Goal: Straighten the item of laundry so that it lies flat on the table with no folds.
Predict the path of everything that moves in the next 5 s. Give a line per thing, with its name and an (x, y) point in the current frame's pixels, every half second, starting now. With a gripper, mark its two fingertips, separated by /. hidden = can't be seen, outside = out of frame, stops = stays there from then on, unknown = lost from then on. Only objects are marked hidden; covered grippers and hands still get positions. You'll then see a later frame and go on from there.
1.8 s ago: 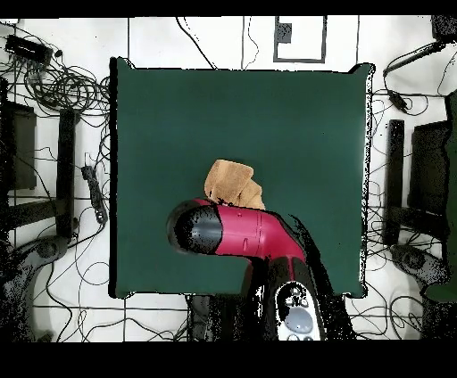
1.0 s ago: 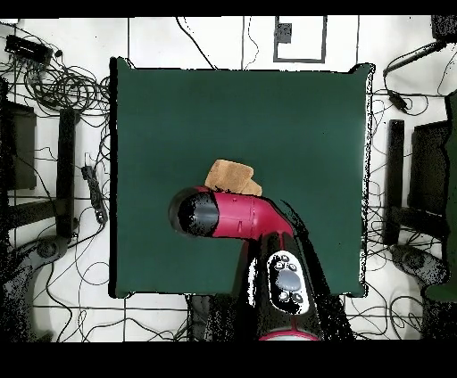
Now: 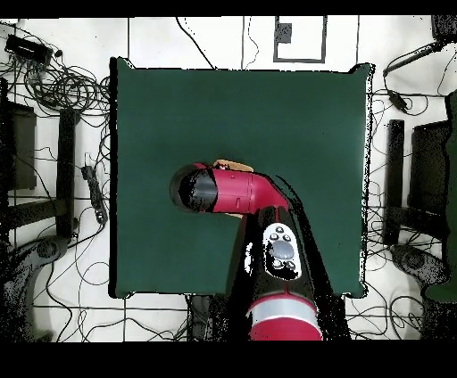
gripper: (203, 172)/(218, 171) (199, 175)/(213, 174) (208, 179)/(221, 178) (214, 164)/(229, 163) (216, 153)/(229, 152) (218, 156)/(231, 158) (221, 161)/(234, 163) (223, 166)/(236, 168) (222, 161)/(235, 164) (220, 165)/(234, 168) (220, 168)/(233, 172)

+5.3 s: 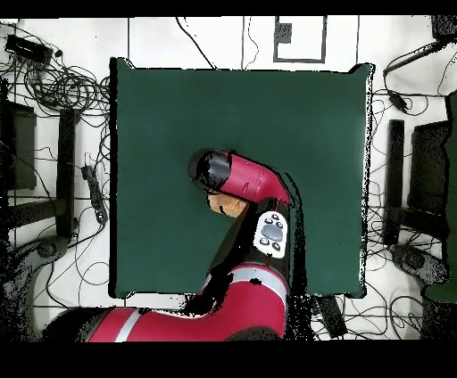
tan towel: (234, 193) (234, 193) (234, 193) (233, 194) (229, 195) (227, 196) (224, 198) (222, 201) stops
gripper: (220, 167)/(233, 171) (221, 166)/(234, 170) (218, 164)/(231, 168) (211, 163)/(223, 168) (199, 167)/(212, 172) (193, 168)/(205, 173) (189, 171)/(200, 177) (175, 184)/(186, 193) (167, 195)/(177, 204) (159, 211)/(168, 221) (156, 225)/(165, 235)

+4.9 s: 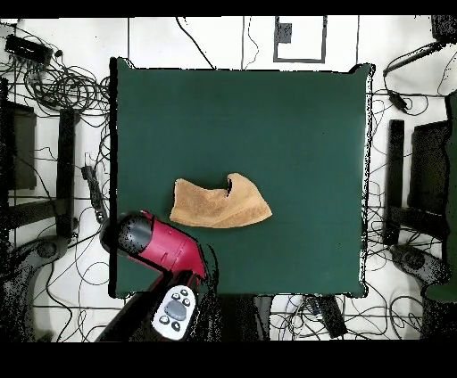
gripper: (156, 223)/(166, 233) (159, 218)/(170, 227) (159, 217)/(170, 226) (205, 228)/(216, 238) (239, 233)/(250, 244) (249, 224)/(259, 235) (243, 220)/(252, 229) (243, 220)/(252, 229) (244, 220)/(244, 220) (244, 220)/(244, 220) (245, 220)/(254, 227)

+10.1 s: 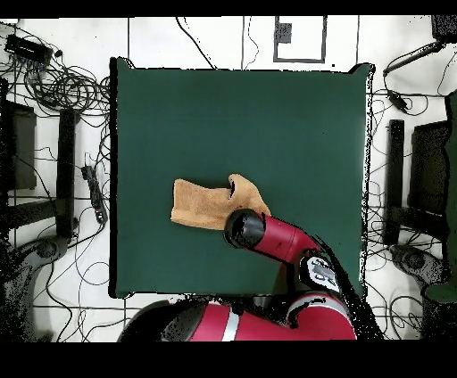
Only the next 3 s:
tan towel: (221, 205) (221, 205) (221, 205) (227, 207) (248, 215) (283, 228) (306, 237)
gripper: (244, 219)/(254, 228) (245, 219)/(248, 222) (247, 220)/(247, 220) (250, 222)/(250, 222) (274, 230)/(274, 230) (318, 248)/(318, 248) (350, 270)/(350, 270)

